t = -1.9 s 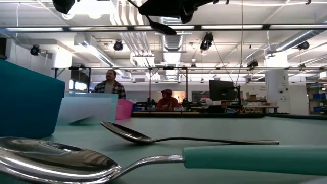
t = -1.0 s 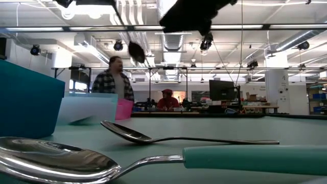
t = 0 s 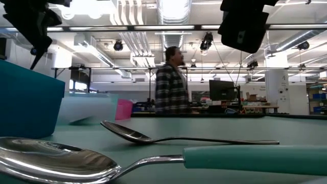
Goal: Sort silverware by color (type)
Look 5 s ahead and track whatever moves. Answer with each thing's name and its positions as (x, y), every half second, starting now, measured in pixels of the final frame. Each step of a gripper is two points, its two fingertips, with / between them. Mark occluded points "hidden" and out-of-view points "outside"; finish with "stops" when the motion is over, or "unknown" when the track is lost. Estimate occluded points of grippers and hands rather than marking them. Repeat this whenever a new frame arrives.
green-handled spoon: (162, 160) (162, 160) (162, 160) (162, 160) (159, 158) (192, 143) (147, 24) hidden hidden hidden hidden
grey-handled spoon: (314, 181) (314, 181) (314, 181) (310, 181) (286, 179) (240, 179) stops
robot's left gripper: (45, 51)/(45, 51) (60, 63)/(57, 63) (96, 14)/(94, 6) outside outside outside outside outside outside outside outside
robot's right gripper: (224, 7)/(222, 27) (236, 11)/(232, 36) (255, 56)/(244, 76) (215, 81)/(199, 103) (219, 162)/(207, 155) (211, 134)/(209, 134) (127, 17)/(129, 18) outside outside outside outside

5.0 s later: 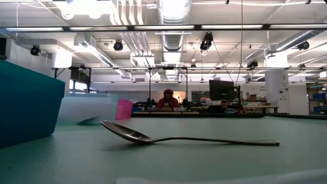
grey-handled spoon: (240, 179) (240, 179) (240, 179) (240, 179) (240, 179) (240, 179) (240, 179) (230, 176) (217, 172) hidden hidden
robot's right gripper: outside outside outside (257, 37)/(256, 48) outside outside/(311, 63) outside/(309, 146) outside (262, 88)/(260, 89) outside outside

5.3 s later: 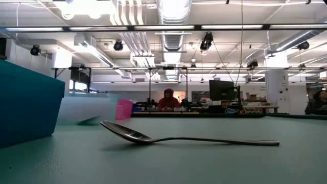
grey-handled spoon: hidden hidden (130, 1) (126, 7) (114, 37) (94, 66) (88, 84) (99, 90) (103, 93) hidden hidden
robot's left gripper: outside outside outside outside (111, 14)/(112, 14) (95, 59)/(96, 59) (91, 79)/(91, 79) (102, 89)/(103, 89) (108, 82)/(109, 82) (96, 87)/(97, 89) (78, 87)/(82, 90)
robot's right gripper: outside outside outside outside (131, 19)/(137, 15) (147, 64)/(150, 62) (163, 74)/(164, 72) (183, 72)/(182, 72) (166, 77)/(166, 78) (179, 93)/(179, 94) (186, 92)/(185, 95)

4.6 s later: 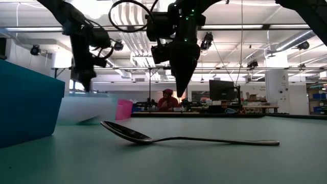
all-metal spoon: (184, 137) (184, 137) (184, 137) (184, 137) (185, 136) (186, 136) (191, 134) (168, 87) (139, 17) (125, 1) (124, 1)
robot's left gripper: (86, 88)/(88, 90) (87, 90)/(91, 91) (113, 80)/(113, 74) (94, 62)/(89, 53) (78, 25)/(69, 10) (83, 0)/outside outside (77, 35)/(69, 25) (107, 20)/(111, 14) (110, 2)/outside (110, 0)/outside
robot's right gripper: (180, 95)/(180, 96) (188, 86)/(187, 91) (202, 72)/(198, 79) (189, 65)/(185, 74) (191, 127)/(188, 127) (194, 146)/(193, 145) (198, 136)/(198, 136) (166, 85)/(166, 85) outside outside outside

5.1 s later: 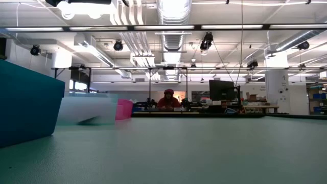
all-metal spoon: (124, 2) (124, 1) hidden (117, 1) hidden hidden hidden hidden hidden hidden hidden
robot's left gripper: (110, 1)/outside outside outside outside outside (80, 31)/(80, 31) (32, 77)/(32, 77) (25, 90)/(24, 91) (45, 74)/(43, 74) (58, 67)/(55, 65) (68, 59)/(64, 54)
robot's right gripper: outside outside outside outside outside (137, 27)/(142, 30) (130, 30)/(134, 35) (150, 58)/(154, 62) (184, 62)/(187, 66) (271, 25)/(270, 36) outside

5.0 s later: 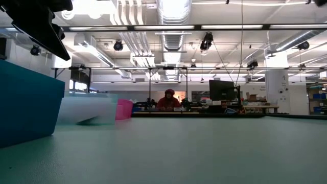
green-handled spoon: hidden hidden hidden hidden (290, 71) (211, 44) (150, 25) (140, 22) (124, 30) (101, 45) (81, 55)
robot's left gripper: (68, 59)/(64, 54) (71, 56)/(68, 51) (73, 53)/(71, 48) (74, 52)/(72, 47) (78, 53)/(76, 48) (110, 30)/(106, 20) (135, 23)/(136, 15) (144, 20)/(146, 13) (146, 15)/(146, 13) (125, 38)/(126, 37) (72, 70)/(72, 70)
robot's right gripper: outside outside outside outside outside (180, 31)/(180, 32) outside outside outside (155, 12)/(159, 21) (168, 33)/(172, 39)

